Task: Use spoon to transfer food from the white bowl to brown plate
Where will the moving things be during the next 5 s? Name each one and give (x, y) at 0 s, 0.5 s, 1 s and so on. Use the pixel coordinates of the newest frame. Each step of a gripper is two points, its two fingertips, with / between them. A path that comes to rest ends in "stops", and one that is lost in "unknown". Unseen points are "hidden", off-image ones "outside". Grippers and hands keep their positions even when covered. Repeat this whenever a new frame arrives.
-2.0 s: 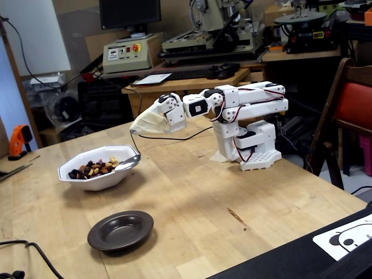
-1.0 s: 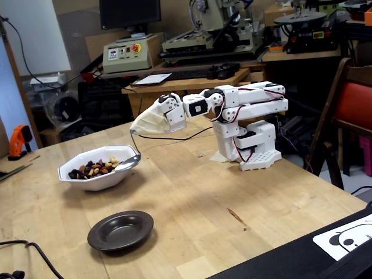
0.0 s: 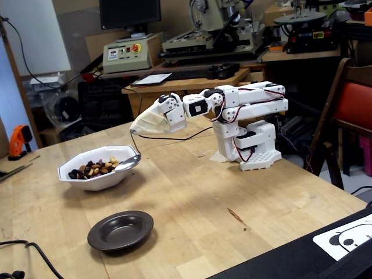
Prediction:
bent metal spoon: (131, 158) (131, 158) (131, 158) (131, 158) (131, 158) (128, 151) (121, 135) (106, 127) (91, 120) (98, 138) (99, 137)
taped white gripper: (130, 130)/(132, 133) (130, 130)/(132, 133) (130, 130)/(132, 133) (130, 130)/(132, 133) (130, 130)/(132, 133) (128, 123)/(130, 126) (123, 105)/(124, 109) (105, 96)/(106, 100) (94, 89)/(95, 93) (100, 108)/(102, 112) (101, 110)/(103, 114)

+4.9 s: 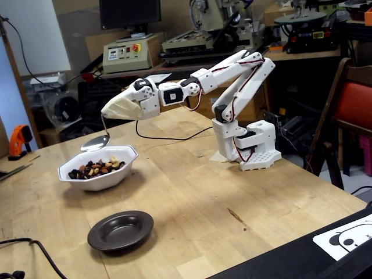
bent metal spoon: (99, 138) (101, 131) (103, 128) (105, 126) (108, 122) (109, 121) (107, 139) (110, 147) (100, 145) (95, 139) (102, 141)
taped white gripper: (101, 112)/(103, 115) (101, 105)/(103, 108) (102, 102)/(104, 105) (104, 100)/(105, 103) (107, 96)/(109, 99) (108, 95)/(109, 99) (103, 115)/(105, 118) (104, 123)/(106, 126) (98, 121)/(99, 125) (95, 118)/(96, 121) (101, 126)/(103, 129)

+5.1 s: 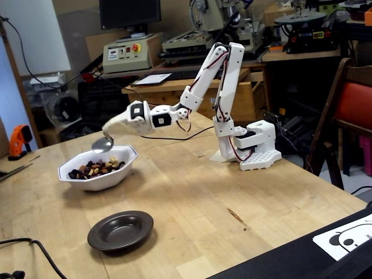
bent metal spoon: (104, 142) (116, 153) (113, 154) (110, 156) (108, 158) (108, 165) (105, 171) (104, 172) (96, 174) (88, 174) (88, 175)
portion of nuts and dried fruit: (95, 171) (95, 171) (95, 171) (95, 171) (95, 171) (93, 172) (93, 173) (92, 173) (88, 174) (85, 175) (85, 175)
brown almond: (104, 171) (104, 171) (104, 171) (104, 171) (104, 171) (102, 172) (98, 173) (96, 171) (91, 171) (87, 173) (86, 173)
taped white gripper: (103, 128)/(105, 131) (113, 139)/(115, 142) (110, 141)/(112, 144) (106, 143)/(108, 146) (105, 150)/(107, 153) (105, 158)/(107, 161) (102, 162)/(104, 165) (101, 161)/(103, 165) (93, 158)/(94, 161) (84, 153)/(86, 157) (84, 153)/(86, 157)

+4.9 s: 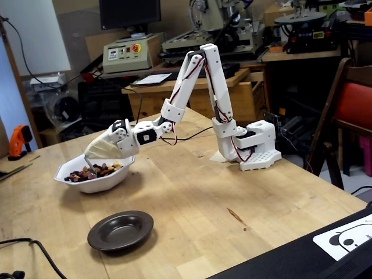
bent metal spoon: (88, 174) (88, 176) (88, 176) (84, 174) (82, 173) (79, 167) (79, 157) (81, 148) (83, 147) (89, 156) (101, 165)
portion of nuts and dried fruit: (85, 175) (84, 176) (84, 176) (79, 175) (76, 175) (73, 170) (74, 160) (76, 151) (77, 151) (83, 161) (95, 169)
dried fruit bits with cashew: (76, 178) (75, 180) (75, 180) (72, 190) (71, 205) (71, 217) stops
brown almond: (87, 173) (84, 173) (84, 173) (80, 172) (77, 172) (74, 167) (75, 158) (78, 148) (78, 148) (84, 158) (96, 167)
taped white gripper: (84, 153)/(86, 157) (84, 152)/(86, 156) (84, 152)/(86, 156) (81, 146)/(83, 150) (79, 142)/(81, 146) (78, 136)/(80, 141) (79, 126)/(81, 130) (81, 117)/(83, 121) (83, 115)/(85, 119) (88, 121)/(90, 126) (100, 129)/(102, 133)

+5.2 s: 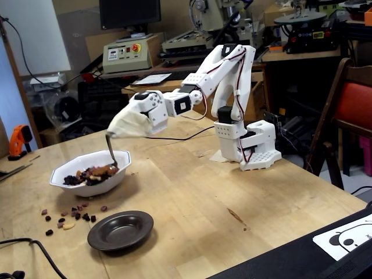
bent metal spoon: (108, 169) (123, 187) (123, 189) (118, 187) (115, 184) (118, 187) (110, 176) (100, 144) (114, 144) (122, 133) (133, 158)
portion of nuts and dried fruit: (101, 173) (115, 206) (119, 219) (120, 232) stops
brown almond: (102, 171) (172, 224) (213, 255) stops
taped white gripper: (106, 132)/(108, 136) (121, 153)/(123, 156) (126, 160)/(128, 163) (125, 159)/(127, 163) (125, 159)/(127, 162) (125, 159)/(127, 163) (111, 146)/(113, 150) (102, 112)/(104, 116) (112, 114)/(114, 118) (123, 102)/(125, 106) (129, 127)/(131, 131)

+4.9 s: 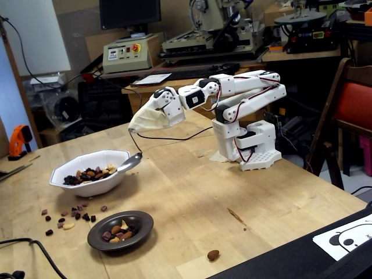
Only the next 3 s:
bent metal spoon: (133, 158) (134, 159) (130, 154) (124, 147) stops
taped white gripper: (128, 127)/(130, 131) (132, 128)/(134, 132) (130, 124)/(132, 128) (128, 117)/(130, 121) stops

